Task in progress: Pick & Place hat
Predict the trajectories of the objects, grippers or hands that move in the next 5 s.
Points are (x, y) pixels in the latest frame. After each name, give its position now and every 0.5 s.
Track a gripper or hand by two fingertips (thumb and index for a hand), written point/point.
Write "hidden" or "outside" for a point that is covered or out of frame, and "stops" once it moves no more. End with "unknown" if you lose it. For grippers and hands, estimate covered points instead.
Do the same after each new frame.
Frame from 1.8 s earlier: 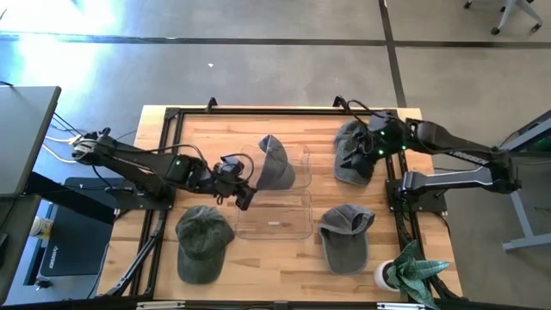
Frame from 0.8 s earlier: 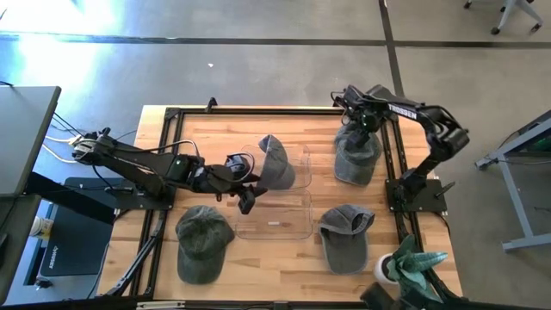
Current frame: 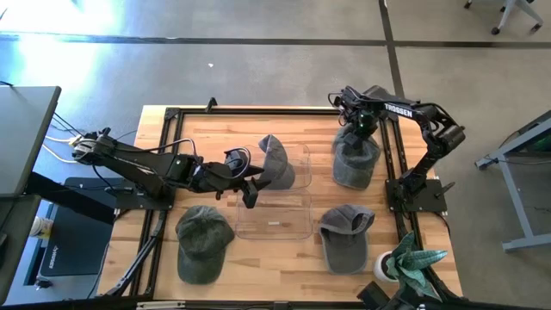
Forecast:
dark grey baseball cap: (356, 157) (354, 158) (344, 146) (341, 154) (337, 162) (331, 175) (325, 189) (312, 189) (311, 194) (306, 195) (301, 198)
robot's left gripper: (265, 171)/(272, 181) (272, 160)/(278, 171) (304, 142)/(306, 156) (330, 130)/(332, 149) (333, 135)/(334, 158) (331, 175)/(329, 178) (318, 182)/(318, 182) (314, 181)/(314, 182) (313, 179)/(313, 179) (308, 184)/(308, 184) (306, 189)/(306, 190)
robot's right gripper: (365, 138)/(366, 138) (365, 142)/(365, 142) (351, 137)/(351, 137) (343, 136)/(343, 136) (342, 146)/(342, 146) (345, 152)/(345, 152) (353, 155)/(349, 152) (348, 160)/(339, 146) (338, 177)/(324, 167) (370, 194)/(357, 189) (337, 169)/(329, 157)

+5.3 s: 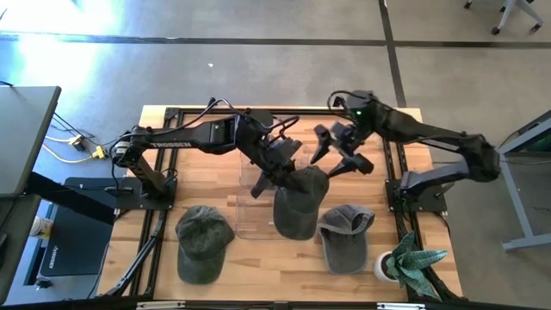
dark grey baseball cap: (300, 202) (298, 204) (297, 205) (298, 205) (299, 203) (309, 198) (313, 200) (324, 211) (332, 213) (325, 204) (323, 204)
robot's left gripper: (305, 191)/(305, 192) (302, 192)/(302, 192) (301, 194)/(301, 194) (302, 193)/(301, 194) (299, 195)/(299, 195) (298, 194)/(298, 194) (306, 178)/(303, 188) (321, 177)/(317, 192) (326, 192)/(315, 203) (319, 200)/(303, 207) (325, 193)/(315, 200)
robot's right gripper: (326, 177)/(311, 164) (355, 202)/(334, 196) (340, 196)/(330, 185) (332, 183)/(324, 169) (337, 201)/(318, 194) (345, 204)/(335, 199) (329, 204)/(329, 204) (331, 210)/(331, 209) (342, 210)/(342, 210) (343, 211)/(343, 211) (339, 206)/(339, 206)

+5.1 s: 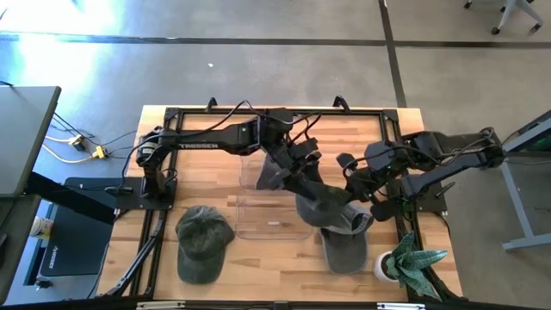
dark grey baseball cap: (323, 204) (329, 207) (327, 208) (323, 209) (322, 210) (318, 210) (315, 209) (320, 204) (325, 204) (330, 206) (333, 210)
robot's left gripper: (326, 193)/(318, 200) (329, 194)/(324, 200) (325, 199)/(324, 199) (326, 198)/(326, 198) (322, 200)/(322, 200) (316, 205)/(316, 205) (316, 204)/(316, 204) (325, 198)/(325, 198) (327, 196)/(327, 196) (327, 197)/(317, 203) (311, 206)/(310, 207)
robot's right gripper: (338, 205)/(338, 205) (336, 203)/(336, 203) (341, 205)/(338, 200) (337, 204)/(325, 189) (347, 210)/(339, 204) (354, 212)/(353, 211) (345, 197)/(341, 190) (339, 202)/(328, 189) (334, 200)/(333, 199) (341, 195)/(341, 195) (358, 204)/(358, 204)

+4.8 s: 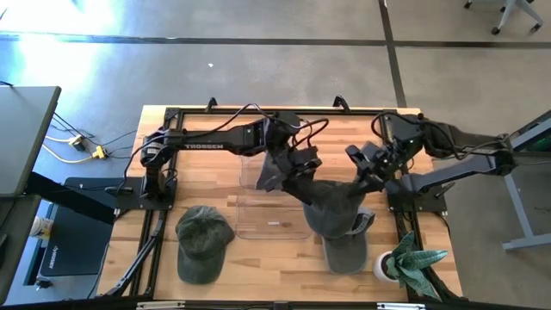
dark grey baseball cap: (332, 208) (333, 213) (334, 208) (337, 208) (340, 208) (331, 207) (328, 201) (325, 200) (321, 198) (320, 174) (295, 175)
robot's left gripper: (316, 203)/(311, 206) (310, 207)/(309, 207) (320, 180)/(313, 184) (333, 192)/(323, 202) (336, 185)/(329, 195) (328, 198)/(318, 206) (334, 193)/(326, 201) (331, 196)/(331, 196) (332, 195)/(332, 195) (337, 166)/(337, 166) (310, 160)/(310, 160)
robot's right gripper: (349, 197)/(348, 197) (359, 205)/(359, 205) (344, 202)/(344, 202) (336, 196)/(335, 196) (338, 199)/(338, 199) (339, 200)/(339, 199) (334, 194)/(334, 193) (334, 194)/(334, 193) (347, 187)/(344, 182) (362, 153)/(362, 145) (361, 154)/(361, 144)

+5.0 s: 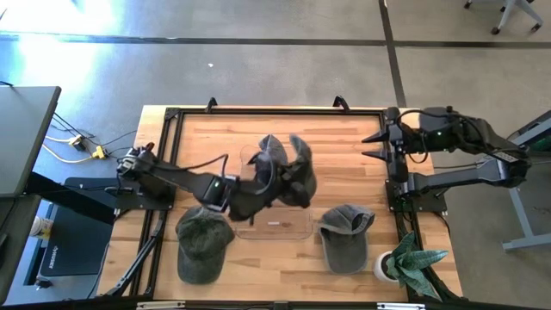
dark grey baseball cap: (295, 175) (278, 195) (282, 201) (279, 199) (279, 206) (280, 208) (282, 211) (279, 210) (277, 211) stops
robot's left gripper: (310, 160)/(310, 160) (289, 179)/(289, 179) (298, 188)/(298, 188) (295, 185)/(295, 185) (295, 191)/(295, 191) (290, 196)/(290, 196) (284, 208)/(290, 210) (295, 206)/(308, 212) (296, 205)/(305, 207) (281, 213)/(282, 213) (270, 204)/(271, 204)
robot's right gripper: (361, 154)/(361, 144) (362, 158)/(361, 148) (362, 160)/(361, 149) (362, 160)/(361, 150) (362, 160)/(361, 150) (362, 160)/(361, 150) (362, 160)/(361, 150) (363, 163)/(361, 153) stops

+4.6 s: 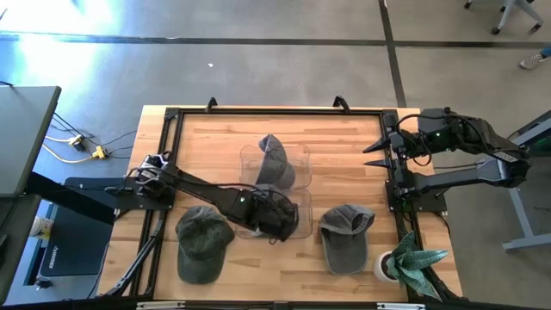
human hand: outside outside outside (480, 49)/(474, 51) (447, 91)/(441, 94) outside (489, 262)/(484, 260) outside outside outside outside
robot's left gripper: (278, 213)/(279, 213) (269, 205)/(269, 205) (260, 212)/(270, 211) (265, 209)/(276, 212) (268, 211)/(279, 213) (263, 216)/(276, 216) (241, 217)/(261, 216) (240, 217)/(258, 222) (267, 214)/(284, 222) (274, 216)/(287, 218) (281, 212)/(282, 212)

